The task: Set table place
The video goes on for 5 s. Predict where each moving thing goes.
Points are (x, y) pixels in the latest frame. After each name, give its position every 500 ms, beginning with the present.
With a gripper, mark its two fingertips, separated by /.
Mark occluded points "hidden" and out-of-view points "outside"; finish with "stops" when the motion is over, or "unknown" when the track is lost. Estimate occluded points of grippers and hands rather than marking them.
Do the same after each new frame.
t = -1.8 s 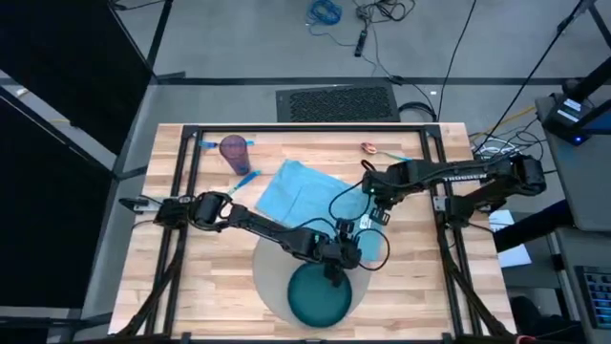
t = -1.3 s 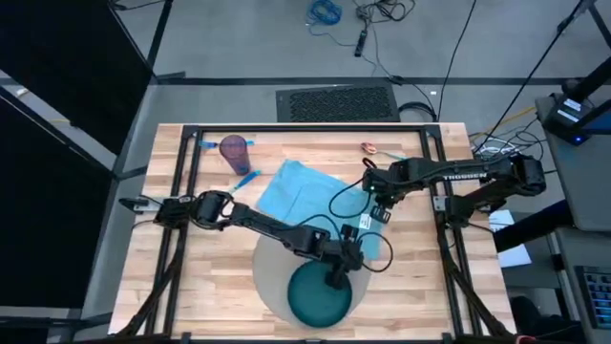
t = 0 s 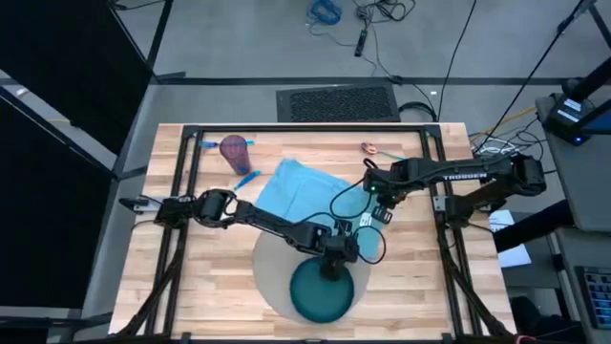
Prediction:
light blue cloth napkin: (321, 207) (320, 204) (316, 200) (306, 195) (298, 191) stops
left gripper: (337, 249)/(339, 247) (337, 246)/(339, 243) (332, 238)/(334, 235) (315, 229)/(317, 226) (300, 222)/(301, 219) (293, 226)/(294, 223) (285, 229)/(286, 226) (283, 228)/(282, 222) (286, 227)/(284, 219) (294, 227)/(292, 218) (302, 228)/(300, 217)
right gripper: (375, 206)/(377, 204) (372, 202)/(374, 199) (367, 192)/(368, 189) (354, 179)/(356, 176) (341, 169)/(343, 166) (329, 168)/(331, 164) (317, 166)/(318, 163) (325, 163)/(329, 154) (335, 161)/(339, 149) (339, 163)/(342, 151) (342, 165)/(344, 153)

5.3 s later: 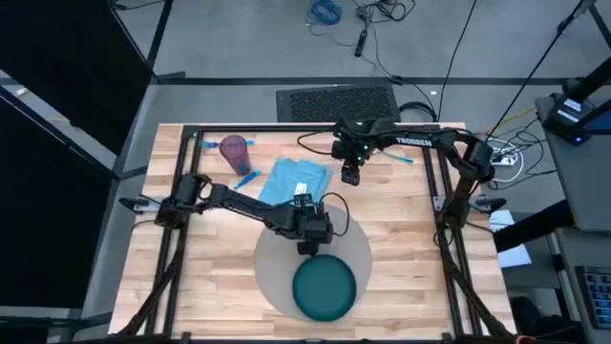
left gripper: (306, 228)/(305, 217) (306, 228)/(305, 219) (306, 228)/(305, 221) (305, 228)/(305, 222) (303, 228)/(302, 223) (300, 228)/(300, 224) (295, 231)/(294, 226) (290, 234)/(289, 230) stops
right gripper: (345, 166)/(346, 154) (345, 166)/(346, 154) (345, 166)/(346, 154) (345, 167)/(346, 154) (346, 167)/(346, 155) (346, 168)/(346, 155) (342, 177)/(339, 165) (330, 193)/(324, 182) (324, 194)/(317, 184) (322, 191)/(318, 183) (322, 188)/(319, 184)

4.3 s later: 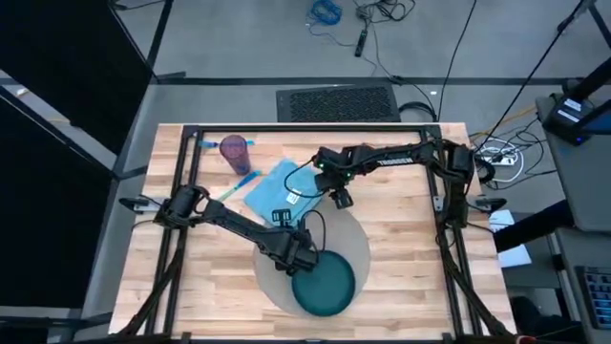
light blue cloth napkin: (285, 193) (285, 193) (285, 193) (295, 191) (305, 189) (314, 187) (318, 188) (322, 188) (323, 173) (322, 150) (324, 197)
left gripper: (289, 233)/(289, 230) (289, 233)/(289, 230) (289, 233)/(289, 230) (292, 221)/(292, 218) (296, 210)/(295, 207) (299, 198)/(298, 195) (303, 193)/(302, 190) (307, 187)/(306, 185) (304, 172)/(303, 169) (300, 151)/(299, 148) (302, 204)/(301, 201)
right gripper: (323, 192)/(317, 182) (322, 189)/(319, 184) (322, 187)/(320, 184) (328, 178)/(327, 175) (334, 169)/(334, 167) (341, 161)/(341, 158) (345, 164)/(345, 161) (349, 167)/(349, 164) (348, 152)/(348, 150) (348, 142)/(349, 140) (353, 184)/(353, 182)

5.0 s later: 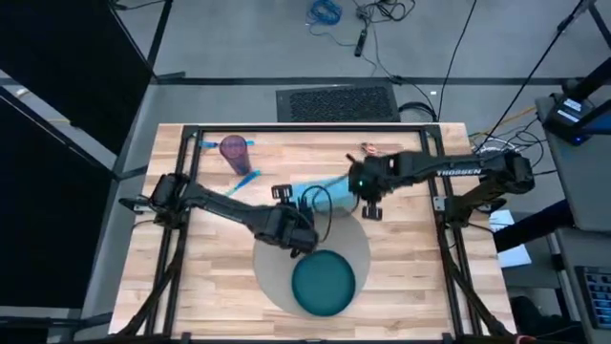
left gripper: (302, 204)/(301, 201) (299, 205)/(298, 202) (300, 203)/(297, 193) (300, 199)/(297, 187) (300, 195)/(296, 184) (301, 195)/(299, 184) (305, 202)/(305, 189) (304, 201)/(306, 190) (304, 201)/(307, 190) (305, 200)/(306, 196) (299, 204)/(301, 201)
right gripper: (353, 184)/(353, 182) (353, 187)/(353, 183) (353, 185)/(353, 177) (353, 182)/(353, 172) (353, 179)/(354, 170) (354, 172)/(357, 162) (358, 159)/(363, 148) (354, 182)/(357, 172) (349, 205)/(351, 196) (348, 210)/(349, 206) (349, 211)/(350, 207)

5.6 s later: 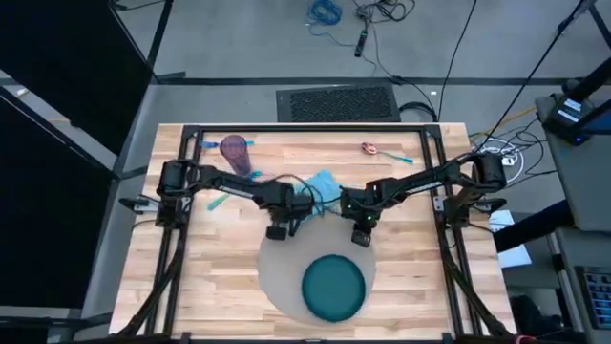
light blue cloth napkin: (311, 197) (283, 223) (264, 250) (261, 255) (259, 258) (259, 260) (260, 267) (261, 272) (260, 273) (258, 285) (258, 286)
left gripper: (292, 209)/(294, 206) (269, 244)/(270, 241) (258, 276)/(258, 273) (255, 272)/(253, 269) (244, 265)/(238, 256) (241, 274)/(235, 265) (248, 282)/(244, 276) (251, 281)/(247, 276) (252, 272)/(247, 266) (250, 281)/(246, 274) (238, 282)/(233, 274)
right gripper: (349, 211)/(350, 208) (352, 211)/(353, 208) (352, 211)/(353, 208) (347, 210)/(348, 207) (334, 207)/(334, 204) (311, 209)/(310, 206) (309, 215)/(308, 212) (310, 216)/(309, 213) (310, 216)/(309, 213) (311, 218)/(310, 215) (302, 227)/(301, 225)

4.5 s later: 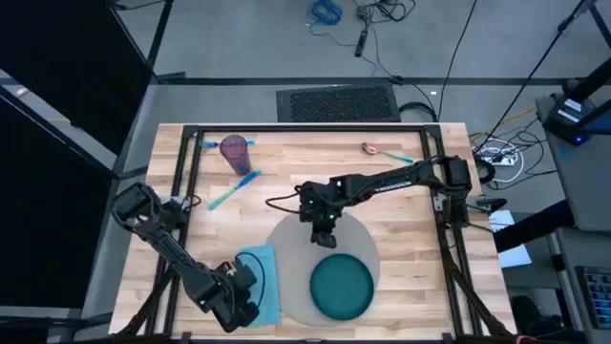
left gripper: (250, 281)/(246, 274) (238, 282)/(233, 274) (234, 284)/(229, 275) (241, 264)/(238, 258) (236, 253)/(234, 250) (244, 244)/(242, 241) (247, 258)/(245, 253) (247, 266)/(241, 252) (251, 272)/(243, 255) (251, 280)/(244, 263) (249, 282)/(243, 265)
right gripper: (311, 218)/(310, 215) (302, 227)/(301, 225) (291, 260)/(289, 257) (319, 253)/(318, 250) (345, 240)/(346, 237) (343, 233)/(343, 230) (343, 242)/(342, 237) (343, 247)/(341, 234) (339, 231)/(336, 216) (329, 225)/(326, 210) (325, 227)/(322, 213)

